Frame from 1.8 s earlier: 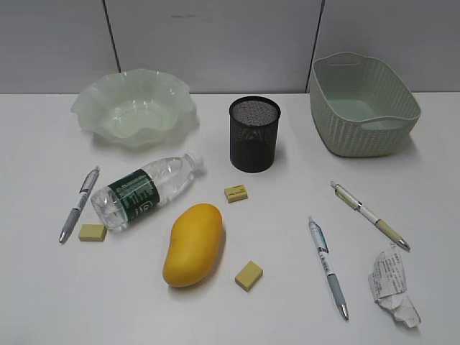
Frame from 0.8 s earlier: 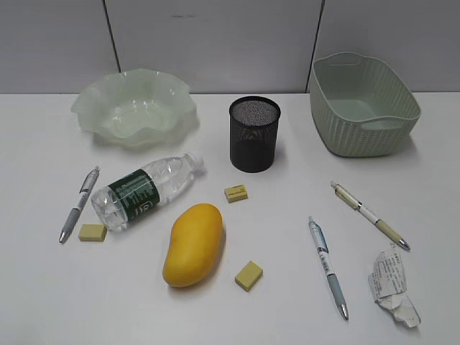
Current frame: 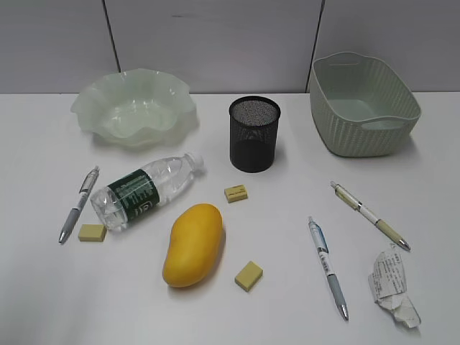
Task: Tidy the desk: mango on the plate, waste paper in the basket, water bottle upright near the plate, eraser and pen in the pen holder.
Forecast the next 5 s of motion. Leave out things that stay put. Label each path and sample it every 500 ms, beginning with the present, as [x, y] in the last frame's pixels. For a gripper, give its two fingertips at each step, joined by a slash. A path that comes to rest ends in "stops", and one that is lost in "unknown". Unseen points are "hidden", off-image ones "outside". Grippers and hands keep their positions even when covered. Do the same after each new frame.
yellow mango: [193, 244] [193, 244] [193, 244] [193, 244] [193, 244] [193, 245] [191, 247] [185, 173] [113, 74] [108, 59] [126, 86]
robot's left gripper: outside outside [33, 176]/[71, 176] [127, 262]/[163, 271] [151, 253]/[195, 268] [166, 258]/[208, 273] [172, 257]/[209, 270] [167, 204]/[205, 218] [83, 84]/[122, 86] [107, 75]/[139, 79] [128, 108]/[156, 113]

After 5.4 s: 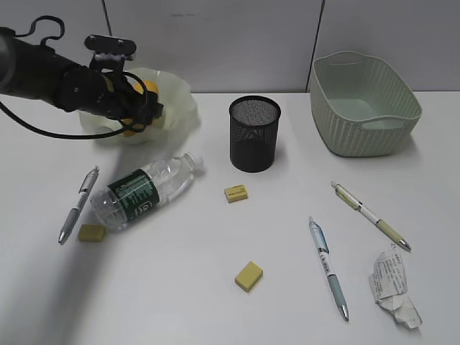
yellow mango: [140, 108] [150, 109] stops
robot's left gripper: [127, 107]/[158, 113] [99, 76]/[134, 83] [10, 87]/[56, 96] [13, 128]/[58, 132] outside/[23, 219] outside outside stops
robot's right gripper: outside outside outside outside outside outside outside outside [422, 231]/outside [389, 252]/[428, 253] [374, 274]/[407, 275]

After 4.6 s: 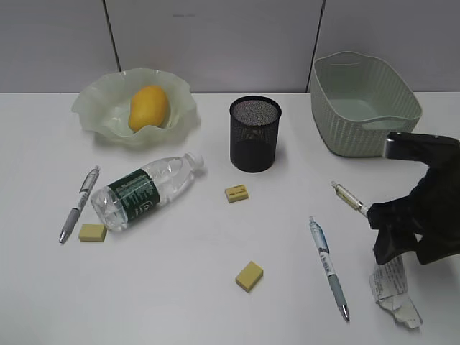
crumpled waste paper: [393, 287] [399, 291] [401, 242] [397, 119] [399, 9] [384, 54] [370, 98] [362, 124] stops
robot's right gripper: [384, 256]/[423, 257] [377, 276]/[403, 277] [393, 264]/[397, 264] [381, 81]/[385, 80] outside [361, 67]/[364, 66] [343, 81]/[379, 73] [364, 46]/[404, 41] [398, 61]/[445, 58] outside outside

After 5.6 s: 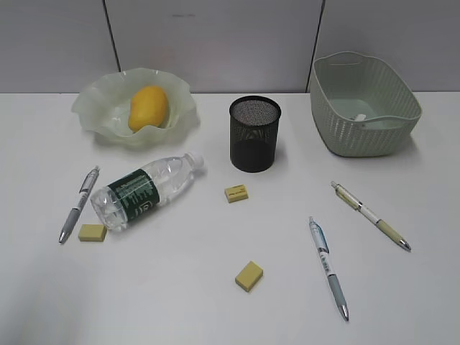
clear water bottle with green label: [145, 191] [145, 191] [145, 191] [145, 191] [147, 186] [149, 181] [135, 141] [86, 92] [22, 76] [8, 73] [24, 87]
robot's left gripper: outside [22, 106]/[56, 119] [111, 132]/[137, 149] [131, 163]/[156, 187] [136, 182]/[158, 206] [136, 185]/[154, 203] [142, 143]/[164, 158] [74, 89]/[104, 101] outside/[35, 73] outside/[7, 45] [19, 94]/[53, 92]

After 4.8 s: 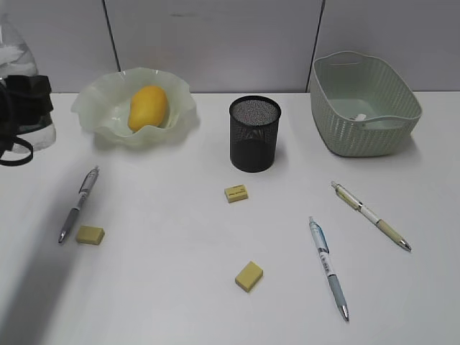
clear water bottle with green label: [20, 84] [31, 93] [40, 120] [43, 123] [46, 125] [46, 126] [47, 129] [45, 132] [40, 137] stops
robot's left gripper: [5, 84]/[42, 82] [30, 97]/[61, 97] [39, 120]/[68, 119] [44, 125]/[73, 126] [44, 126]/[73, 128] [43, 126]/[72, 128] [46, 130]/[75, 132] [43, 133]/[72, 135] [35, 141]/[67, 142] [35, 151]/[73, 153] [20, 178]/[61, 179]

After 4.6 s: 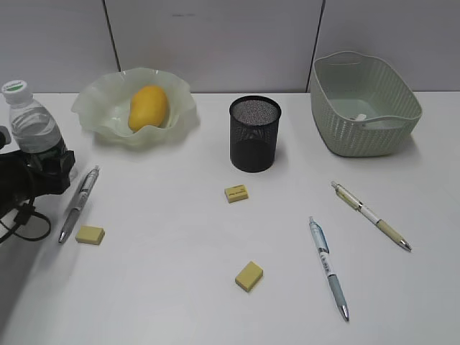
robot's left gripper: [32, 156]/[71, 157] [18, 173]/[59, 175] outside/[34, 133] outside outside outside stops
robot's right gripper: outside outside outside outside outside outside outside outside outside [396, 191]/[424, 181] [369, 203]/[390, 191]

